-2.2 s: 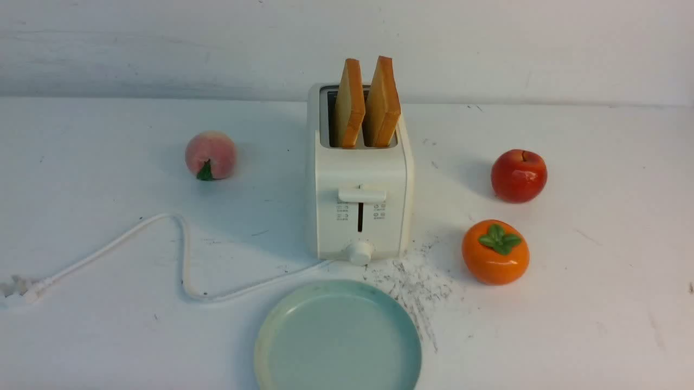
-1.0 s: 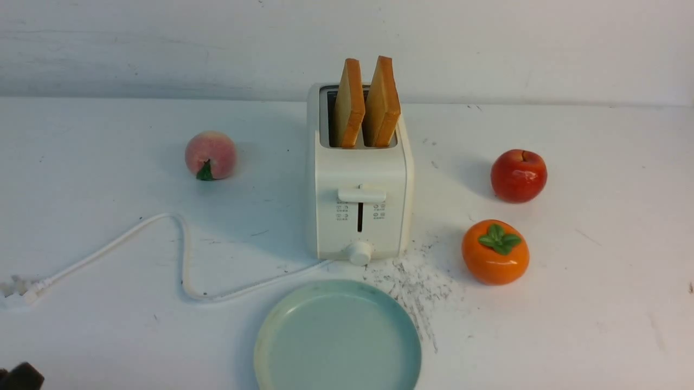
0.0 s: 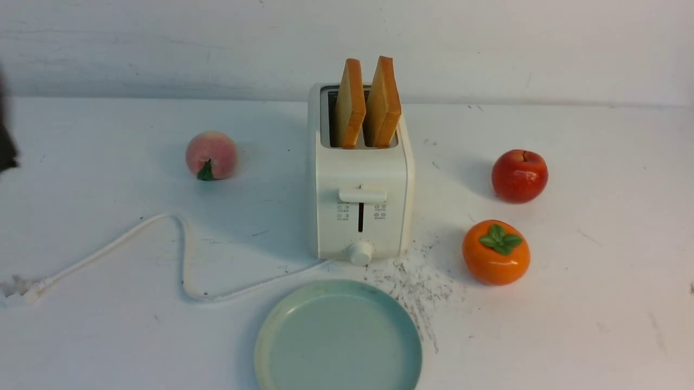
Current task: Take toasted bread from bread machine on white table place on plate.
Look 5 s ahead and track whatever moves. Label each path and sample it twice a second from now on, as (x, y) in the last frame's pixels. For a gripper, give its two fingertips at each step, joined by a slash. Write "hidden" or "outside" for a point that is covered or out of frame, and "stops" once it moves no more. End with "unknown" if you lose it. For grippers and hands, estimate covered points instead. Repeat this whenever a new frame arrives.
slice of toast: (349, 109) (349, 109) (349, 109) (349, 109) (330, 98) (301, 78) (335, 189) (377, 307) (383, 314) (378, 318) (361, 326)
robot's left gripper: (7, 142)/(7, 142) (267, 136)/(267, 136) (360, 97)/(360, 97) (346, 106)/(383, 109) (343, 113)/(351, 114) (277, 7)/(289, 7) (300, 286)/(309, 285) (349, 302)/(357, 301) (347, 311)/(355, 310) (350, 296)/(358, 296) (329, 329)/(337, 329)
robot's right gripper: outside outside (684, 349)/(685, 349) (683, 350)/(684, 350) (683, 350)/(685, 350) (682, 349)/(685, 349) (682, 348)/(686, 349) (682, 340)/(687, 340) (681, 343)/(687, 343) (681, 345)/(686, 346) (681, 339)/(687, 339)

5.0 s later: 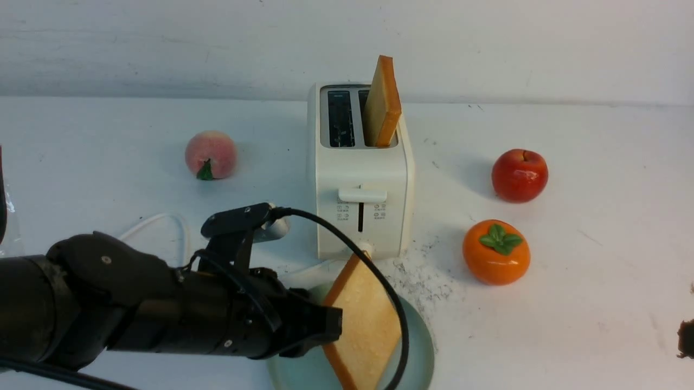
slice of toast: (361, 326) (352, 330) (344, 342) (343, 349) (343, 349) (343, 349) (343, 349) (343, 349) (343, 349) (328, 348) (326, 346)
slice of toast: (382, 108) (382, 108) (382, 108) (382, 108) (381, 108) (380, 106) (414, 79) (468, 55) (398, 232) (340, 322) (348, 325)
light green plate: (351, 351) (351, 351) (351, 351) (351, 351) (351, 351) (351, 351) (351, 351) (351, 351) (351, 351) (338, 351) (336, 350)
robot's left gripper: (329, 329)/(337, 329) (317, 331)/(338, 334) (266, 322)/(307, 341) (109, 304)/(109, 304) outside outside outside outside outside outside outside
robot's right gripper: (681, 339)/(687, 339) (680, 334)/(686, 335) (678, 334)/(684, 334) (617, 228)/(623, 228) (411, 127)/(434, 126) (366, 99)/(404, 101) (388, 109)/(396, 108) (504, 44)/(514, 40) (408, 293)/(412, 289) (374, 306)/(379, 304) (379, 316)/(395, 307)

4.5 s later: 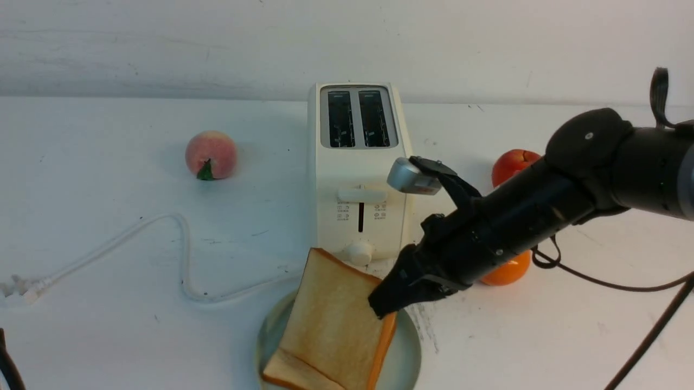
slice of toast: (339, 322) (348, 325) (353, 328) stops
robot's left gripper: outside outside outside (13, 294)/(14, 294) (14, 262)/(14, 262) (15, 257)/(15, 257) (15, 257)/(15, 257) (31, 283)/(32, 283) outside outside outside
robot's right gripper: (374, 307)/(380, 305) (379, 316)/(394, 307) (404, 287)/(431, 262) (598, 101)/(599, 100) outside outside outside outside outside outside outside

